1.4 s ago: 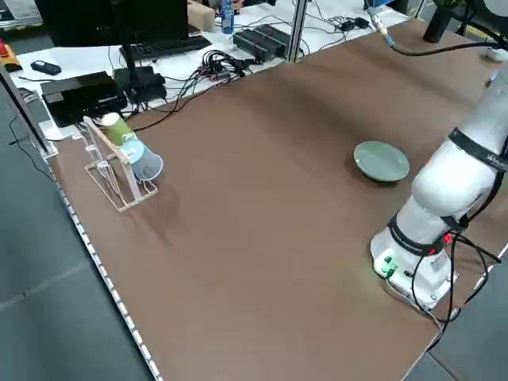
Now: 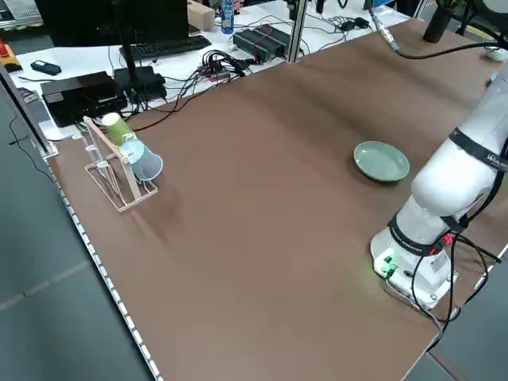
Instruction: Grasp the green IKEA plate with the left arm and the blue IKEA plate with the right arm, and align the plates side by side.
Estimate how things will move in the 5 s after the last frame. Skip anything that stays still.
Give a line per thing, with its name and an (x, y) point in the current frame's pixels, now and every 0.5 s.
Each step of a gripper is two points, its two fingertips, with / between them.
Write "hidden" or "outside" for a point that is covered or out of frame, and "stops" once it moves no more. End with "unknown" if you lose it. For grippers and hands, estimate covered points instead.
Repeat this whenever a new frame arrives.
left gripper: (292, 19)/(320, 13) (323, 53)/(349, 48) (354, 87)/(378, 83) (371, 111)/(393, 108) (377, 128)/(399, 124) (383, 144)/(405, 141) (380, 148)/(402, 145) (377, 152)/(399, 149) (373, 152)/(394, 150) (369, 149)/(390, 147) (369, 150)/(390, 148)

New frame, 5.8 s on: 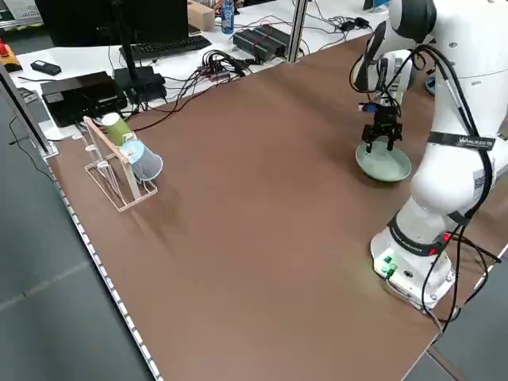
green plate: (383, 162) (384, 159) (385, 155) (383, 149) (382, 143) (379, 138) (374, 133) (369, 129) (365, 124) (361, 120) (359, 119)
blue plate: (446, 88) (436, 90) (427, 91) (422, 93) (417, 94) (412, 96) (409, 96) (406, 97) (403, 97) (400, 97) (397, 97)
left gripper: (368, 152)/(390, 150) (368, 149)/(389, 146) (367, 145)/(387, 142) (364, 141)/(384, 137) (362, 136)/(382, 132) (358, 131)/(378, 127) (353, 126)/(372, 121) (349, 123)/(367, 118) (344, 121)/(362, 115) (341, 119)/(358, 113) (339, 117)/(356, 112)
right gripper: (431, 84)/(443, 82) (420, 87)/(433, 84) (411, 90)/(424, 86) (405, 91)/(419, 87) (399, 93)/(414, 89) (395, 94)/(409, 90) (392, 94)/(407, 91) (389, 94)/(404, 91) (386, 95)/(401, 91) (383, 95)/(397, 91) (379, 95)/(394, 91)

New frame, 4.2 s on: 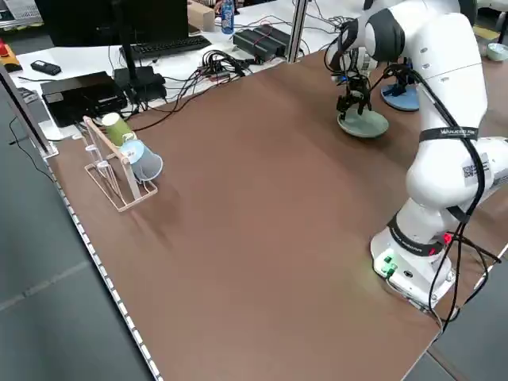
green plate: (363, 121) (360, 120) (358, 118) (356, 117) (354, 115) (352, 114) (351, 113) stops
blue plate: (402, 97) (399, 97) (396, 97) (392, 97) (389, 97) (385, 97) (382, 98) (380, 98) (379, 98) stops
left gripper: (342, 120)/(360, 114) (340, 118)/(357, 113) (338, 117)/(355, 111) (336, 115)/(353, 110) (334, 114)/(351, 108) (333, 112)/(350, 106) (331, 110)/(348, 105) stops
right gripper: (385, 95)/(399, 91) (381, 95)/(396, 91) (378, 95)/(392, 91) (374, 95)/(389, 91) (371, 96)/(385, 92) (368, 96)/(382, 92) (364, 97)/(379, 93) (363, 97)/(377, 93) (362, 98)/(376, 94) stops

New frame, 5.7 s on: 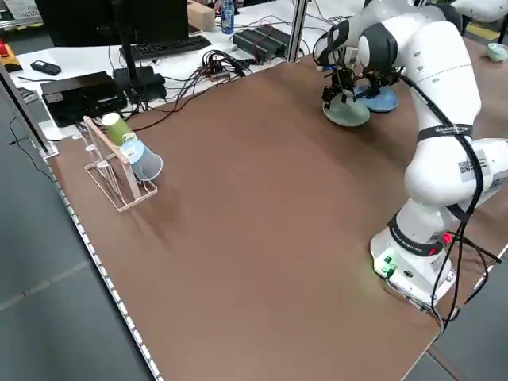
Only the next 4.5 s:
left gripper: (326, 109)/(344, 103) (326, 109)/(344, 103) (332, 105)/(349, 99) (339, 100)/(356, 95) (346, 94)/(364, 90) (326, 61)/(346, 56) (305, 27)/(327, 23) (293, 7)/(317, 2) outside outside
right gripper: (358, 97)/(373, 93) (362, 84)/(377, 80) outside outside outside outside outside outside outside outside

